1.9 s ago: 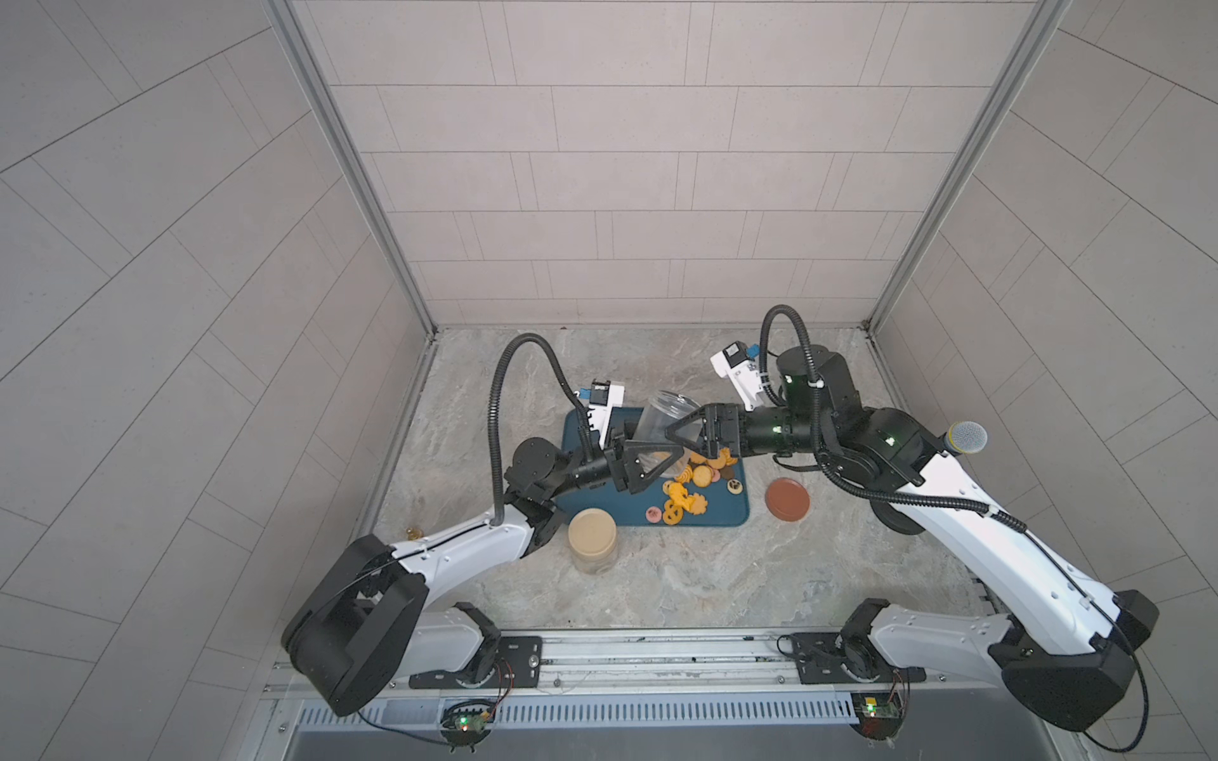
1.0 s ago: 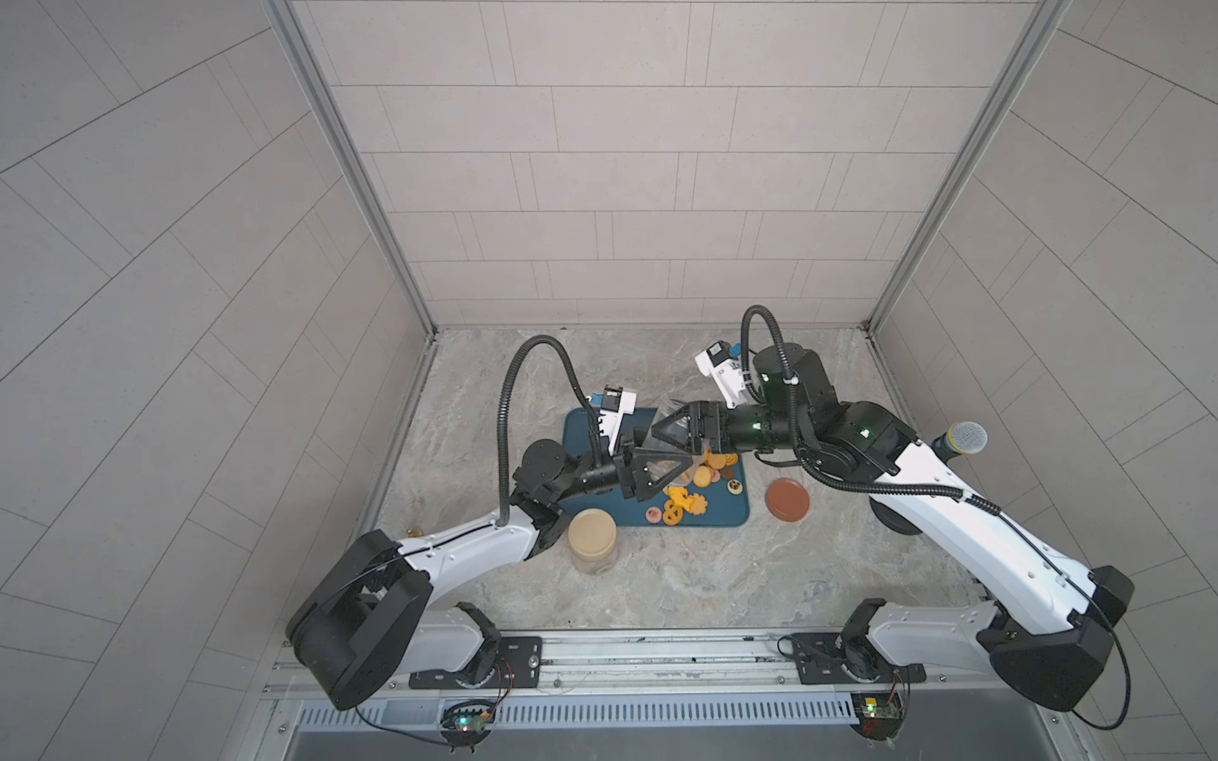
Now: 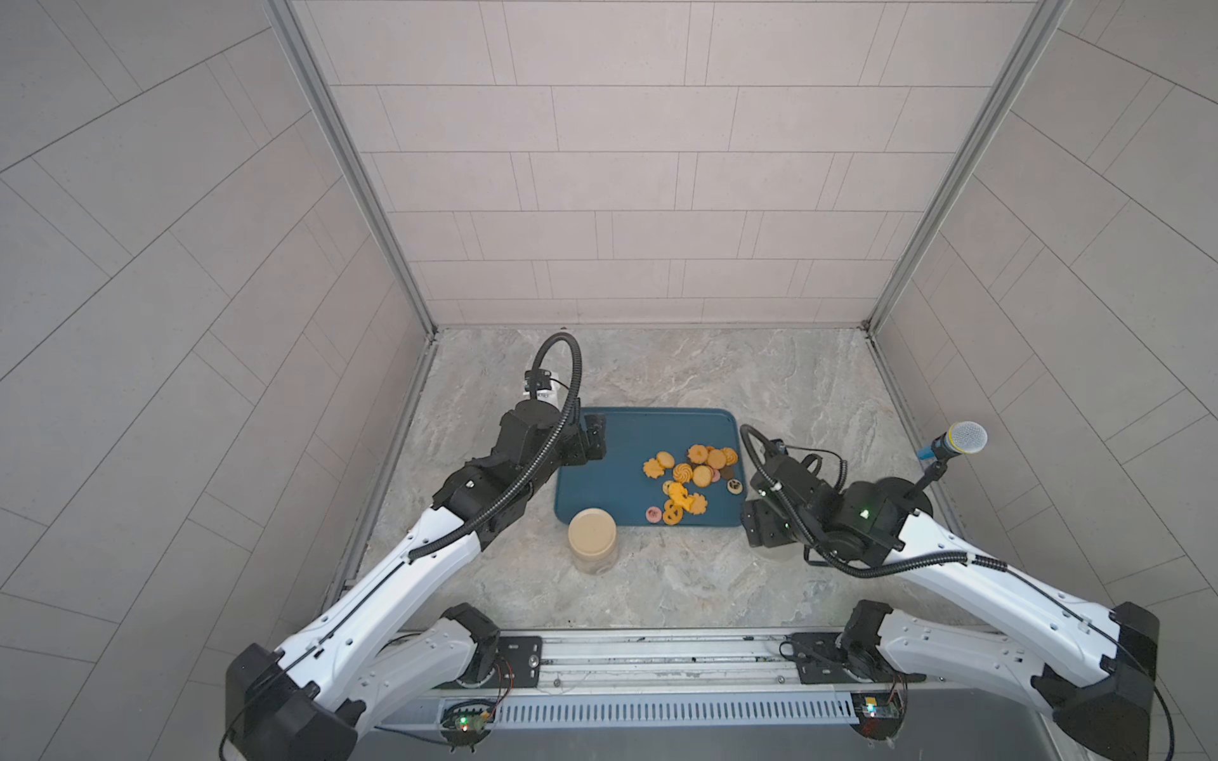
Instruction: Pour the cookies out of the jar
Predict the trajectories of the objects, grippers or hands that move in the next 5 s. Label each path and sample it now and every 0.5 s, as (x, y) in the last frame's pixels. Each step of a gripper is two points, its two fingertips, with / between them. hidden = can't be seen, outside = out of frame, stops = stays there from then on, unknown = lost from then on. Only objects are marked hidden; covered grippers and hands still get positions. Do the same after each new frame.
empty clear jar: (773, 531) (747, 544) (741, 553) stops
left gripper: (603, 447)/(601, 419) (597, 444)/(591, 414) (596, 445)/(588, 414) (595, 446)/(588, 415) (594, 447)/(586, 416) (594, 447)/(586, 417) (587, 455)/(581, 425) (571, 466)/(565, 434) (548, 476)/(535, 444) (532, 484)/(514, 453) (530, 492)/(510, 463)
right gripper: (752, 542)/(744, 512) (725, 552)/(717, 524) (715, 557)/(705, 528) (711, 560)/(702, 528) (708, 563)/(699, 525) (721, 525)/(712, 492) (713, 508)/(704, 475) (695, 510)/(685, 478) (648, 547)/(629, 510) (608, 563)/(589, 521) (583, 569)/(563, 530)

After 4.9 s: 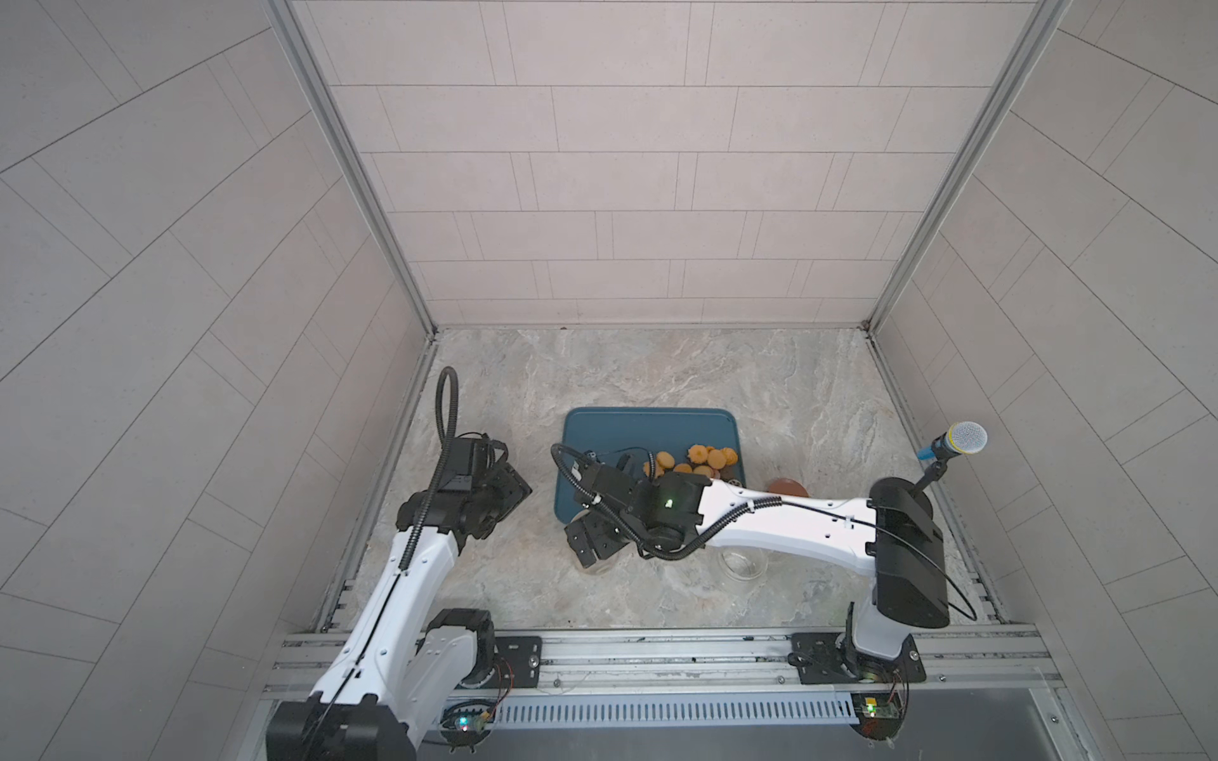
clear jar of cookies: (594, 544) hidden hidden hidden (679, 478) (702, 474) (683, 478) (658, 483) (647, 482) (642, 480) (635, 477)
beige jar lid: hidden hidden hidden hidden (685, 459) (711, 454) (697, 459) (675, 460) (662, 457) (657, 456) (650, 452)
left gripper: (531, 491)/(510, 462) (527, 495)/(507, 468) (524, 499)/(505, 472) (521, 500)/(504, 474) (547, 468)/(523, 452) (628, 484)/(602, 471) (657, 505)/(625, 495) (670, 516)/(630, 489) (667, 516)/(625, 484) (665, 514)/(621, 480) (661, 507)/(614, 475)
right gripper: (584, 567)/(565, 527) (576, 577)/(555, 540) (574, 580)/(553, 545) (580, 582)/(560, 550) (648, 516)/(634, 484) (697, 474)/(691, 444) (672, 467)/(683, 441) (648, 470)/(667, 441) (637, 467)/(656, 438) (632, 465)/(651, 437) (626, 459)/(645, 433)

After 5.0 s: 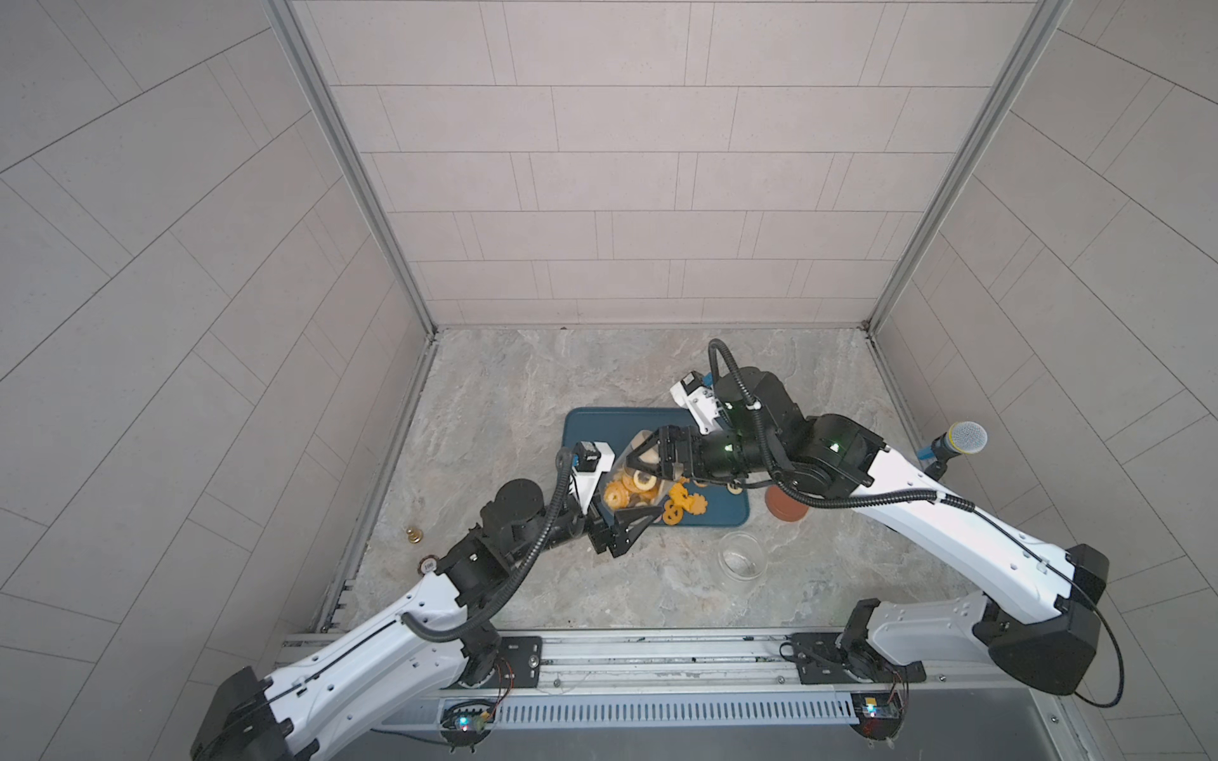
clear jar of cookies: (636, 478) (624, 470) (615, 466) (618, 466) (607, 455) (599, 451) (618, 465) (628, 470) (627, 468) (615, 462) (611, 464)
beige jar lid: (651, 453) (643, 445) (630, 441) (642, 449) (634, 439) (619, 428) (625, 439) (632, 443) (629, 440) (624, 434) (619, 436)
left gripper: (662, 508)/(615, 476) (649, 500)/(601, 470) (643, 497)/(596, 468) (641, 492)/(595, 465) (630, 481)/(584, 457) (630, 472)/(579, 453) (646, 478)/(599, 459) (660, 492)/(609, 466) (655, 489)/(606, 465) (643, 485)/(594, 466) (639, 487)/(590, 468)
right gripper: (626, 460)/(645, 434) (628, 445)/(647, 424) (607, 470)/(626, 441) (619, 465)/(639, 438) (619, 447)/(638, 428) (588, 422)/(617, 407) (598, 443)/(617, 420) (604, 450)/(621, 424) (602, 446)/(619, 421) (603, 436)/(626, 415) (599, 428)/(622, 409)

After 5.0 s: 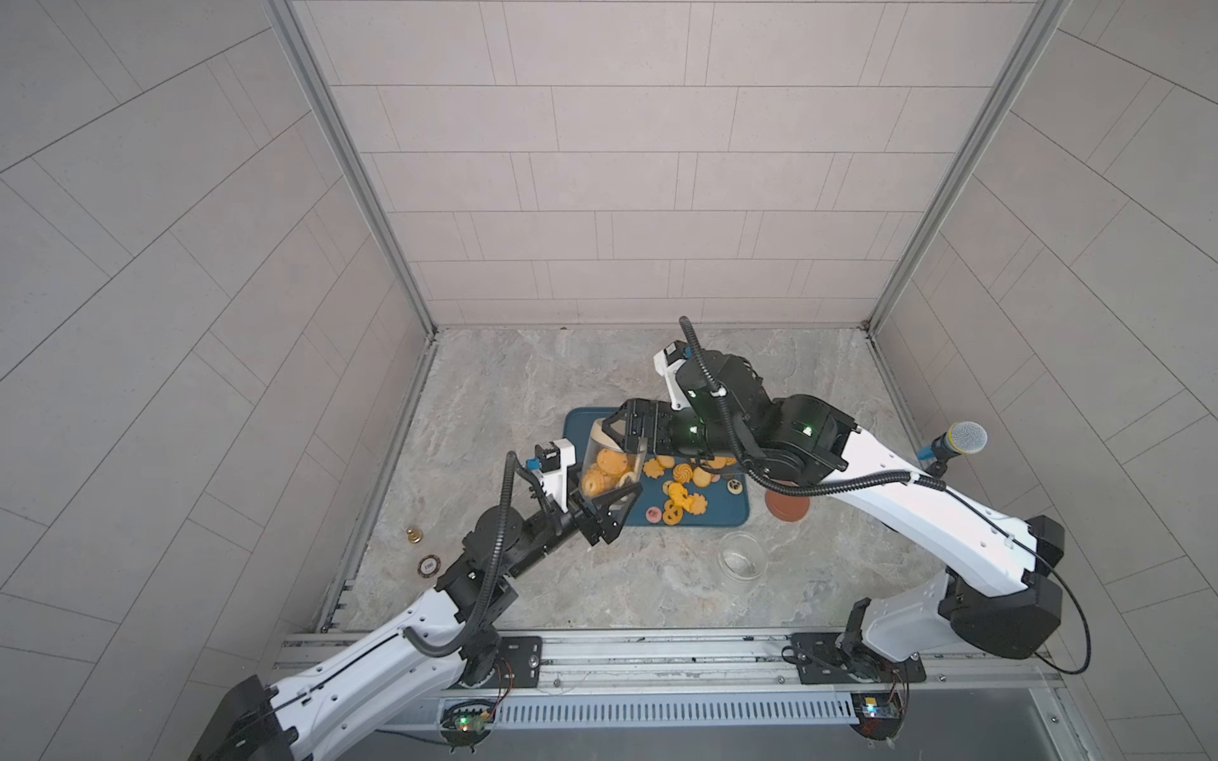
beige jar lid: (619, 436) (619, 436) (619, 436) (617, 436) (617, 436) (607, 413) (609, 431) (608, 441) stops
left gripper: (639, 487)/(590, 468) (639, 487)/(590, 468) (639, 487)/(590, 468) (639, 487)/(590, 468) (639, 487)/(590, 468) (636, 462)/(586, 451) (634, 483)/(582, 463) (630, 492)/(578, 470) stops
right gripper: (599, 428)/(622, 409) (594, 434)/(613, 411) (592, 432)/(611, 411) (586, 434)/(607, 413) (586, 436)/(607, 413) (580, 409)/(609, 400) (598, 426)/(624, 410) (606, 436)/(628, 417) (586, 438)/(609, 417) stops

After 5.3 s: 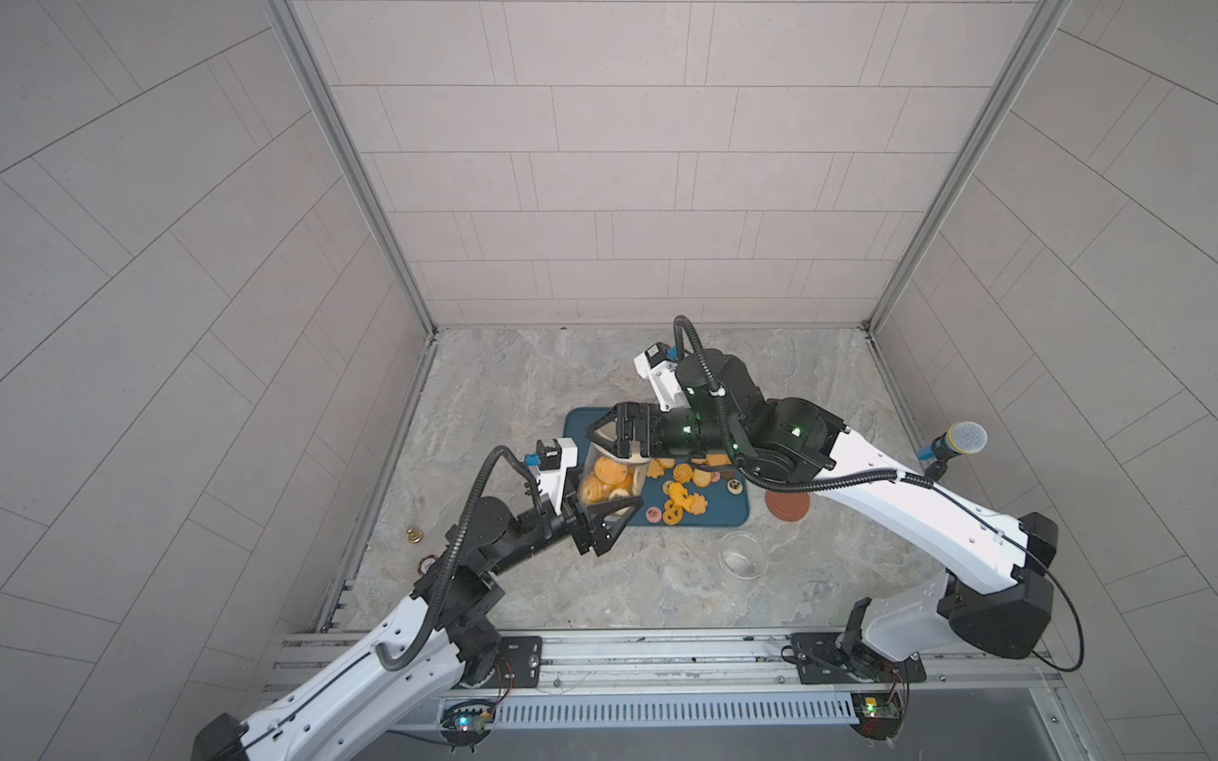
clear jar of cookies: (613, 474) (603, 472) (599, 474) (597, 477) (596, 478) (596, 476) (604, 468) (612, 465) (611, 473) (590, 451) (563, 440)
beige jar lid: (619, 445) (614, 445) (610, 448) (608, 449) (607, 449) (607, 447) (611, 435) (627, 418) (681, 400) (704, 469) hidden
left gripper: (641, 498)/(590, 472) (631, 498)/(580, 473) (628, 498)/(576, 475) (625, 498)/(574, 476) (624, 498)/(573, 476) (624, 497)/(573, 476) (634, 494)/(581, 471) (641, 497)/(588, 471) (638, 505)/(587, 476) (619, 473)/(569, 456) (587, 455)/(544, 447)
right gripper: (588, 432)/(617, 417) (617, 424)/(638, 405) (599, 431)/(620, 409) (583, 437)/(604, 414) (579, 438)/(601, 416) (579, 439)/(601, 419) (585, 430)/(610, 414) (602, 414)/(628, 403) (656, 397)/(680, 387) (684, 478)/(694, 460) (656, 580)/(638, 548)

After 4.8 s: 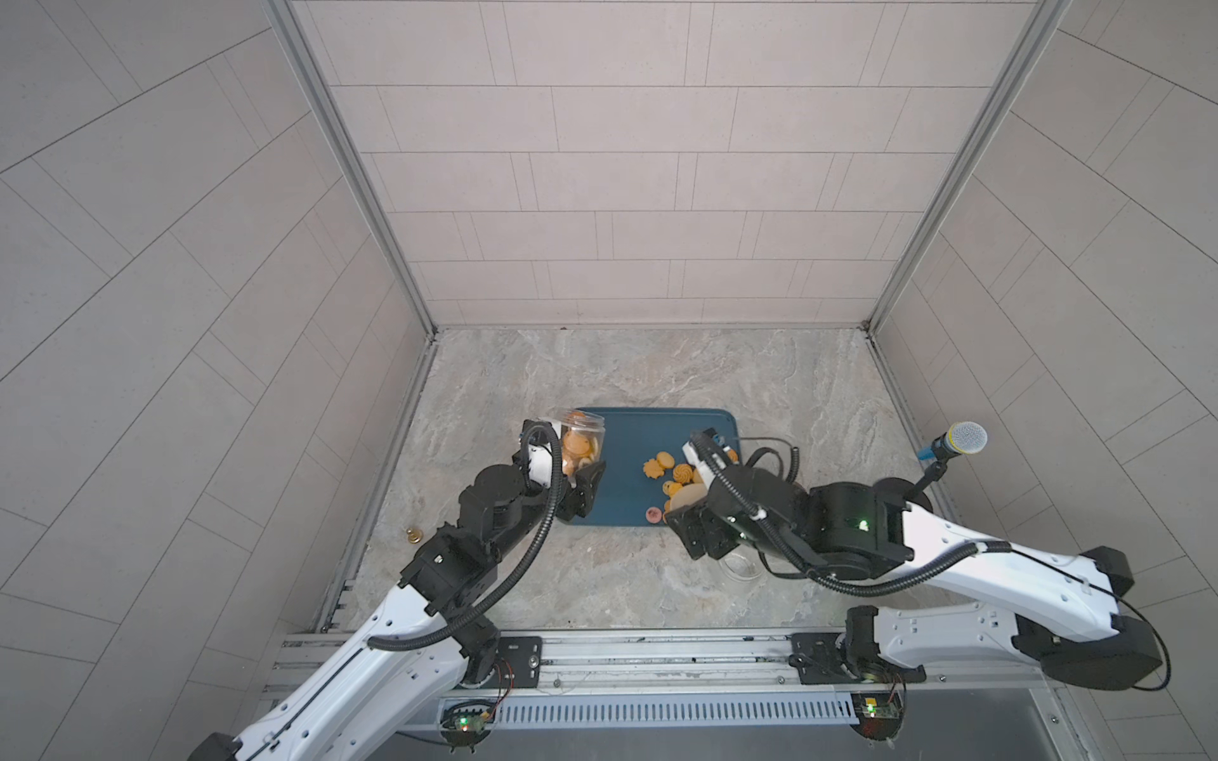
clear jar of cookies: (579, 447) (557, 439) (559, 443) (558, 443) (558, 443) (560, 445) (567, 450) (577, 456) (586, 470) (593, 485) (592, 490)
beige jar lid: (689, 502) hidden hidden hidden hidden hidden (664, 565) stops
left gripper: (603, 464)/(560, 453) (582, 453)/(537, 447) (584, 458)/(538, 451) (582, 457)/(537, 451) (582, 457)/(537, 451) (586, 459)/(539, 451) (595, 465)/(548, 452) (605, 473)/(558, 460) (611, 485)/(573, 467) (616, 499)/(593, 471) (618, 495)/(583, 482)
right gripper: (681, 540)/(666, 510) (641, 599)/(621, 566) (633, 601)/(612, 568) (638, 598)/(617, 566) (644, 597)/(624, 564) (658, 581)/(640, 544) (710, 528)/(700, 491) (740, 514)/(732, 478) (752, 515)/(744, 478) (755, 517)/(748, 478) (760, 516)/(754, 476)

